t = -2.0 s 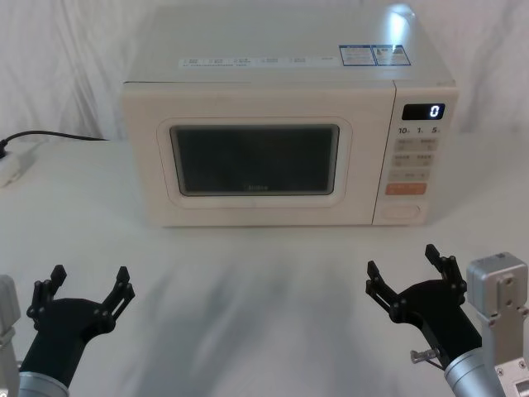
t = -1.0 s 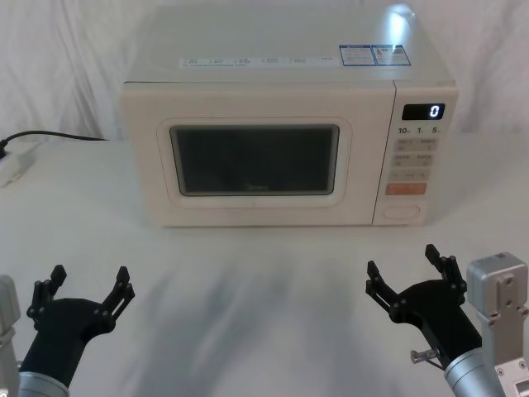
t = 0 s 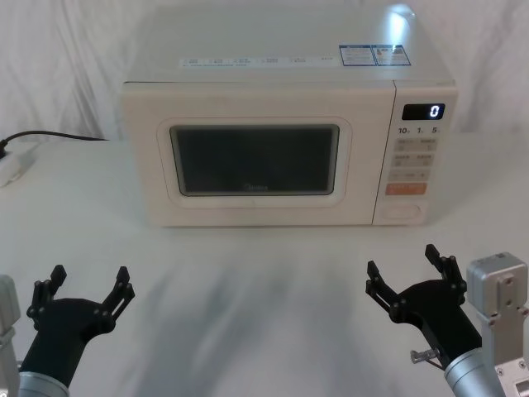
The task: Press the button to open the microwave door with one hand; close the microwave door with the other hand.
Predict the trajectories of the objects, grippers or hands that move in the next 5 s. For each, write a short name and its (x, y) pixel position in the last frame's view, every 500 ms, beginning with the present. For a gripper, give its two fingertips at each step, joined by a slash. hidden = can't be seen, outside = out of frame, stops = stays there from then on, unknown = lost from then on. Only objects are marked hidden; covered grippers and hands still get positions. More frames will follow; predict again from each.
right gripper: (372, 264)/(430, 247) (374, 256)/(431, 241) (378, 234)/(427, 223) (385, 223)/(413, 218) (388, 221)/(407, 218) (391, 220)/(401, 218) (392, 215)/(398, 215) (394, 210)/(400, 210) (398, 209)/(404, 208) (403, 210)/(409, 210) (408, 211)/(414, 211)

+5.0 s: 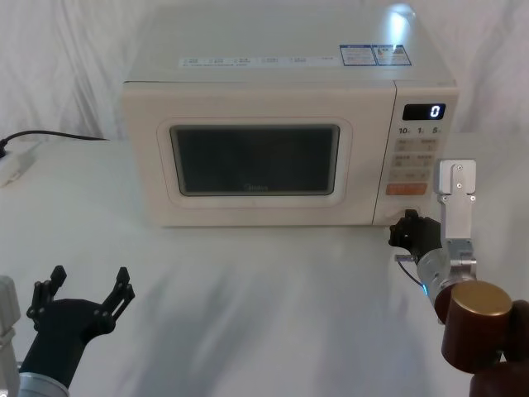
white microwave door: (260, 155) (260, 155) (260, 155) (260, 155) (260, 155) (260, 155) (260, 155) (243, 195) (213, 228) (193, 236) (185, 239)
right gripper: (408, 211)/(414, 211) (405, 209)/(411, 209) (403, 208)/(408, 208) (400, 206)/(406, 206) (399, 206)/(405, 206) (399, 205)/(405, 205) (400, 204)/(406, 204) (400, 203)/(406, 203) (402, 204)/(408, 204) (400, 208)/(406, 208) (408, 210)/(424, 209)

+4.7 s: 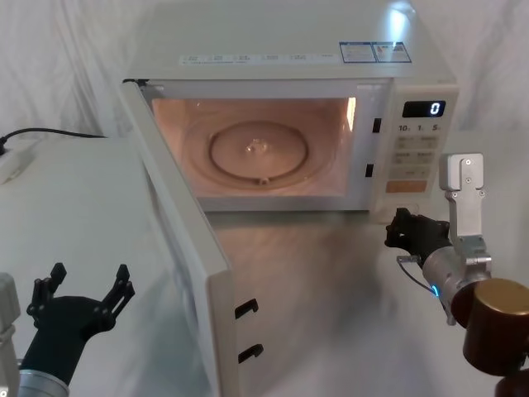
left gripper: (60, 265)/(123, 267) (60, 266)/(123, 268) (60, 267)/(123, 269) (60, 268)/(123, 270) (60, 268)/(123, 270) (62, 267)/(124, 269) (69, 263)/(130, 265) (76, 258)/(135, 261) (80, 259)/(127, 263) (82, 264)/(111, 270) (83, 269)/(95, 276)
right gripper: (399, 209)/(405, 209) (413, 211)/(436, 209) (427, 213)/(467, 208) (441, 214)/(498, 208) (447, 222)/(504, 216) (452, 227)/(509, 223) stops

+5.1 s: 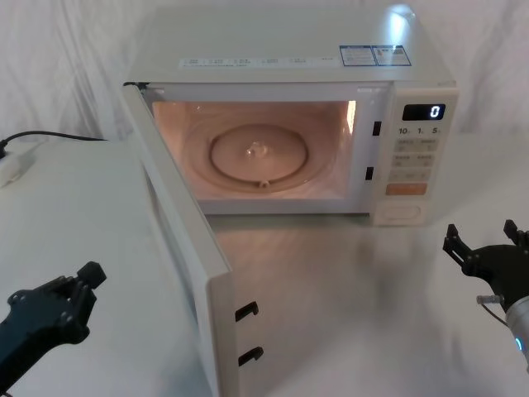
white microwave door: (185, 239) (185, 239) (186, 239) (199, 236) (219, 227) (233, 214) (245, 201) (254, 187) (259, 174) (260, 165) (260, 159)
left gripper: (88, 266)/(100, 274) (118, 253)/(129, 261) (150, 238)/(160, 246) (181, 216)/(191, 223) (205, 197)/(214, 203) (223, 178)/(232, 184) (240, 158)/(248, 164) (249, 140)/(257, 145) (248, 126)/(256, 130) (252, 118)/(260, 121) (261, 117)/(269, 119)

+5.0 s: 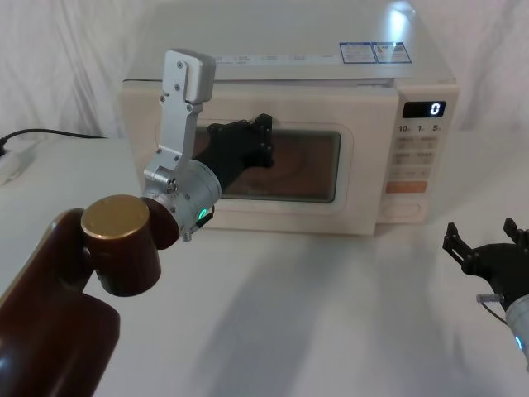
left gripper: (261, 117)/(269, 119) (261, 115)/(268, 117) (260, 112)/(267, 115) (260, 113)/(267, 115) (259, 113)/(266, 115) (260, 113)/(267, 116) (257, 124)/(268, 127) (207, 148)/(236, 157) (141, 198)/(187, 206) (84, 247)/(144, 251) (74, 258)/(133, 261)

